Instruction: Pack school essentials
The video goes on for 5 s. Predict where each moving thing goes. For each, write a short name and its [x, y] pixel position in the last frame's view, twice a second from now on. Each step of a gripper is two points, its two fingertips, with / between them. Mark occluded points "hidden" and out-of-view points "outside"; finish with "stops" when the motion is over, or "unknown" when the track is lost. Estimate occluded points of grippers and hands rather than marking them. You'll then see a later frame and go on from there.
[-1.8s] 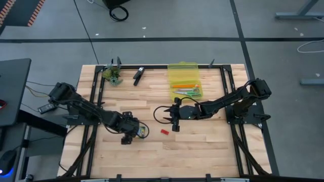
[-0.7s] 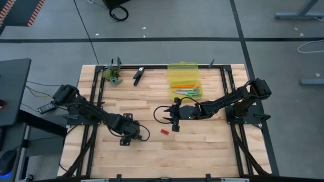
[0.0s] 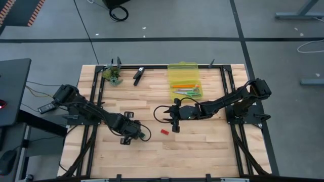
yellow and green crayon box: [139, 133] [144, 126] [153, 117] [162, 105] [168, 93] [175, 87] [181, 87] [183, 89] stops
robot's left gripper: [133, 127]/[132, 131] [136, 121]/[136, 124] [144, 114]/[144, 117] [155, 103]/[155, 106] [160, 90]/[161, 93] [168, 85]/[169, 88] [175, 87]/[175, 90] [176, 90]/[176, 92] stops
robot's right gripper: [163, 119]/[164, 113] [162, 121]/[163, 114] [162, 119]/[163, 111] [177, 108]/[179, 101] [186, 102]/[189, 95] [189, 101]/[192, 95] stops

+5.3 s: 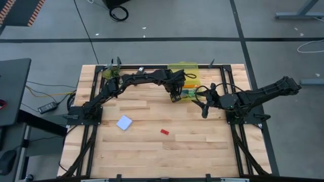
robot's left gripper: [174, 91]/[176, 96] [175, 83]/[176, 89] [177, 82]/[178, 87] [172, 85]/[172, 89] [170, 95]/[171, 97] [165, 100]/[165, 102] [154, 98]/[155, 99] [145, 94]/[145, 96] [136, 101]/[137, 102] [130, 113]/[130, 116] [129, 114]/[126, 124]
robot's right gripper: [192, 100]/[194, 94] [192, 100]/[194, 94] [192, 100]/[194, 93] [193, 113]/[192, 105] [196, 114]/[197, 107] [195, 112]/[196, 105] [194, 109]/[195, 102] [193, 108]/[195, 101] [190, 106]/[191, 99] [183, 104]/[185, 97] [175, 106]/[176, 98]

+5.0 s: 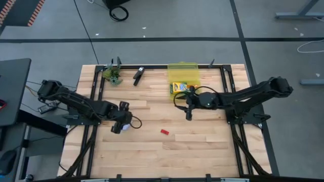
robot's left gripper: [129, 114]/[126, 124] [129, 113]/[129, 126] [125, 120]/[126, 133] [125, 122]/[124, 134] [124, 122]/[124, 131] [124, 120]/[124, 129] [123, 120]/[124, 127] [125, 122]/[126, 126] [126, 122]/[126, 125] [125, 123]/[126, 123] [125, 121]/[125, 121]

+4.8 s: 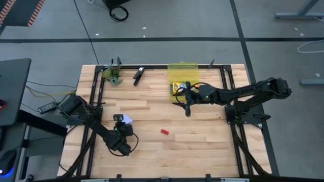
lavender sticky note pad: [125, 121] [126, 118] [127, 114] [129, 111] [131, 109] [133, 109] [135, 110] [139, 111] stops
robot's left gripper: [125, 123]/[125, 123] [125, 118]/[125, 118] [126, 114]/[126, 114] [128, 111]/[128, 111] [131, 109]/[131, 109] [133, 109]/[133, 109] [135, 110]/[135, 110] [139, 112]/[139, 112] stops
robot's right gripper: [172, 103]/[172, 96] [172, 103]/[172, 96] [172, 105]/[172, 97] [172, 105]/[172, 98] [169, 108]/[170, 101] [159, 112]/[159, 105] [153, 107]/[152, 103] [153, 110]/[152, 107] [154, 111]/[153, 108] [153, 112]/[152, 109] [154, 109]/[153, 106]

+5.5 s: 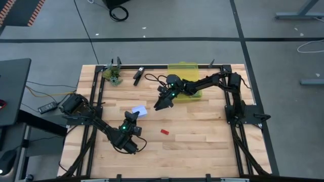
lavender sticky note pad: [139, 111] [141, 111] [143, 112] [146, 113] [149, 114] [151, 115] [153, 116] [153, 116] [153, 116] stops
robot's left gripper: [139, 112]/[139, 112] [142, 112]/[142, 112] [144, 113]/[143, 113] [146, 114]/[146, 114] [149, 115]/[149, 116] [151, 114]/[151, 114] [154, 115]/[154, 115] [154, 115]/[154, 115] [153, 114]/[153, 114] [153, 115]/[153, 115] [153, 114]/[153, 117]
robot's right gripper: [155, 110]/[154, 108] [153, 109]/[152, 108] [150, 109]/[149, 107] [151, 112]/[151, 110] [154, 111]/[154, 110] [154, 111]/[153, 109] [156, 116]/[154, 115] [156, 116]/[155, 115] [155, 115]/[155, 114] stops

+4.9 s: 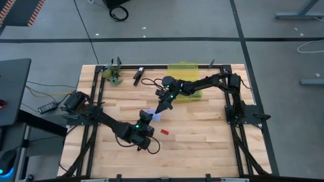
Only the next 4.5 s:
lavender sticky note pad: [153, 115] [156, 108] [159, 97] [168, 89] [177, 87] [187, 88] [192, 88] [193, 90] [193, 91] [193, 88]
robot's left gripper: [153, 115]/[153, 117] [146, 113]/[146, 117] [147, 117]/[146, 120] [153, 117]/[152, 119] [151, 112]/[150, 113] [151, 112]/[151, 113] [147, 109]/[147, 110] [144, 109]/[144, 110] stops
robot's right gripper: [155, 113]/[155, 113] [157, 107]/[157, 107] [160, 96]/[160, 95] [169, 88]/[169, 88] [178, 86]/[178, 86] [188, 88]/[188, 87] [194, 88]/[194, 88] [193, 88]/[193, 88] [195, 91]/[195, 90] [194, 86]/[196, 84]

